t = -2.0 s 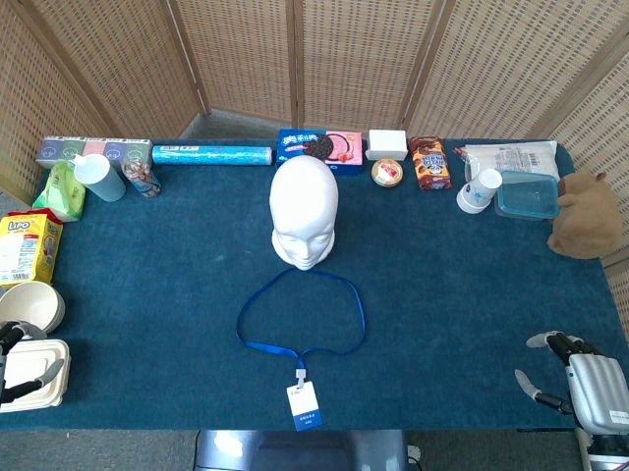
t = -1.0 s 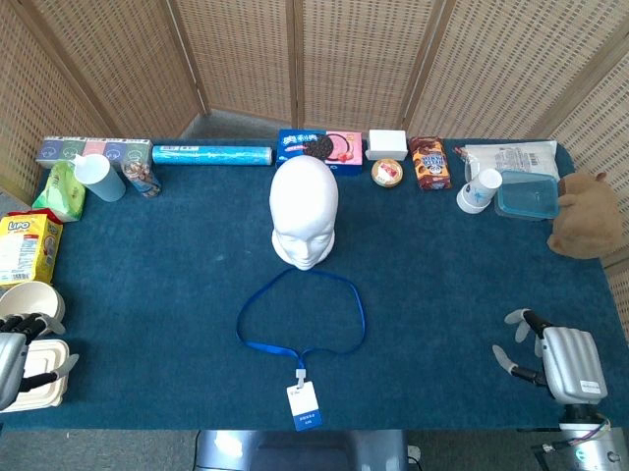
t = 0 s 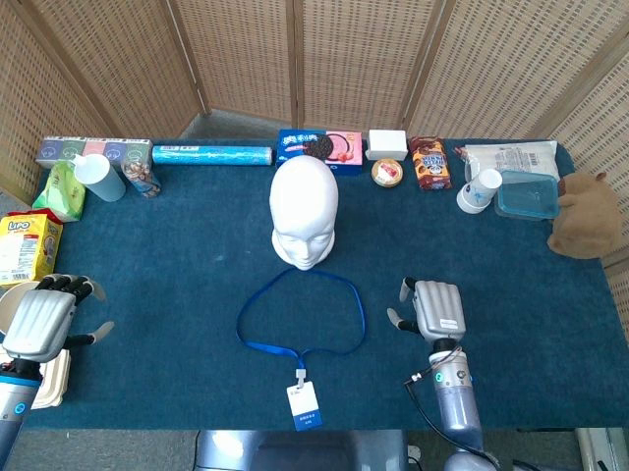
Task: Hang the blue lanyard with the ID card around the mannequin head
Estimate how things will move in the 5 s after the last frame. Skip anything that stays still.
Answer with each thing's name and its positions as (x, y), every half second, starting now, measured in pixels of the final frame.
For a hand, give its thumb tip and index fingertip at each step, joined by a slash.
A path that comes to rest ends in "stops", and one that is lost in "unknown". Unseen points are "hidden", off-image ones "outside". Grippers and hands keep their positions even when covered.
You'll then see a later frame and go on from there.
left robot hand: (112, 323)/(103, 298) (116, 321)/(107, 296) (109, 324)/(100, 300) (104, 326)/(94, 303) (101, 328)/(91, 305) (100, 328)/(90, 305) stops
right robot hand: (389, 310)/(402, 299) (372, 308)/(385, 298) (360, 306)/(372, 296) (356, 303)/(368, 292) (356, 301)/(369, 290) (355, 299)/(367, 289) (352, 300)/(365, 289) (350, 300)/(362, 290) (348, 298)/(359, 291) (350, 298)/(356, 293) (349, 298)/(354, 294)

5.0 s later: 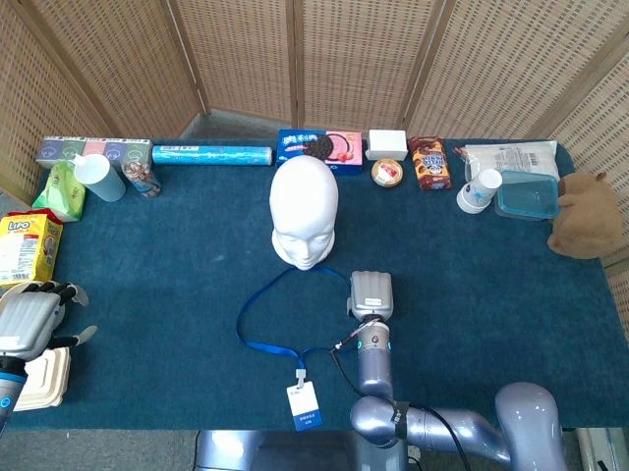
left robot hand: (95, 327)/(86, 304) (135, 317)/(130, 293) (186, 307)/(180, 287) (225, 303)/(217, 288) (240, 297)/(232, 282) (251, 298)/(243, 286) (256, 297)/(247, 287) (259, 299)/(250, 289) (258, 299)/(251, 290) (257, 294)/(251, 289) (254, 290)/(250, 286)
right robot hand: (349, 298)/(354, 294) (349, 301)/(353, 297) (347, 305)/(351, 300) (349, 307)/(352, 302) (353, 308)/(356, 303) (358, 308)/(361, 303) (362, 310)/(365, 305) stops

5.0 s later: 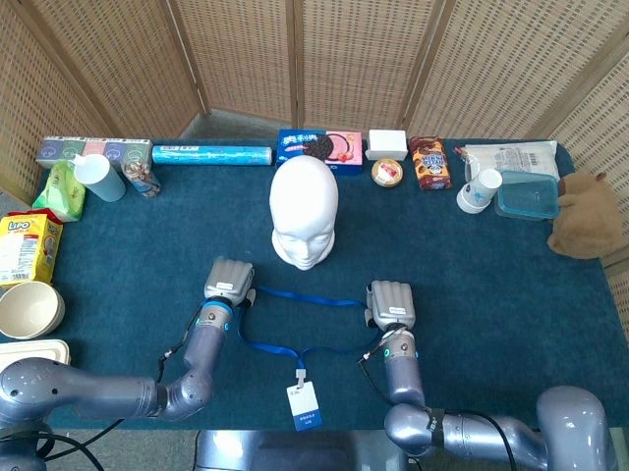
blue lanyard with ID card: (305, 351) (298, 346) (286, 335) (280, 290) (284, 276) (288, 246) (291, 235) (295, 227) (298, 224) (299, 215) (299, 213)
left robot hand: (254, 290)/(250, 286) (238, 279)/(233, 274) (217, 264)/(213, 261) (206, 242)/(201, 241) (219, 221)/(213, 218) (222, 197)/(217, 195) (217, 184)/(212, 183) (216, 178)/(211, 177) (227, 174)/(222, 174) stops
right robot hand: (367, 310)/(370, 305) (350, 310)/(353, 306) (344, 307)/(348, 303) (349, 285)/(353, 282) (350, 250)/(354, 246) (344, 217)/(349, 213) (355, 192)/(360, 188) (366, 174)/(370, 170) (360, 158)/(365, 154) (364, 147)/(368, 143) (358, 145)/(363, 141)

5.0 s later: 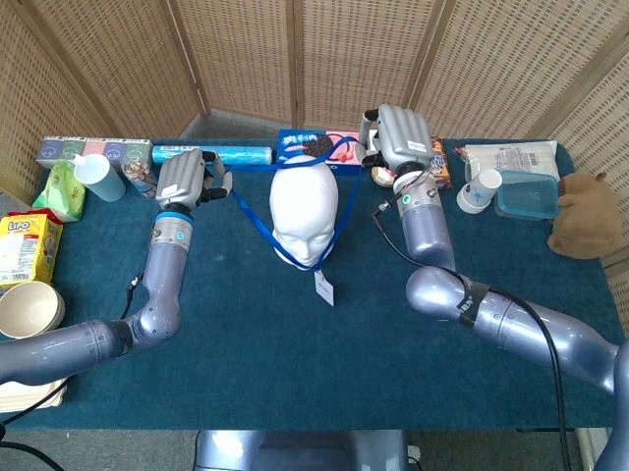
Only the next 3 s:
blue lanyard with ID card: (299, 213) (299, 212) (322, 241) (326, 246) stops
left robot hand: (230, 173)/(224, 173) (231, 174)/(225, 174) (237, 194)/(222, 149) (226, 201)/(208, 146) (191, 229)/(176, 171) (140, 279)/(128, 225) (98, 340)/(86, 292)
right robot hand: (358, 145)/(363, 141) (360, 142)/(365, 138) (356, 155)/(356, 120) (356, 151)/(356, 107) (369, 184)/(371, 137) (418, 253)/(420, 214) (475, 318)/(479, 284)

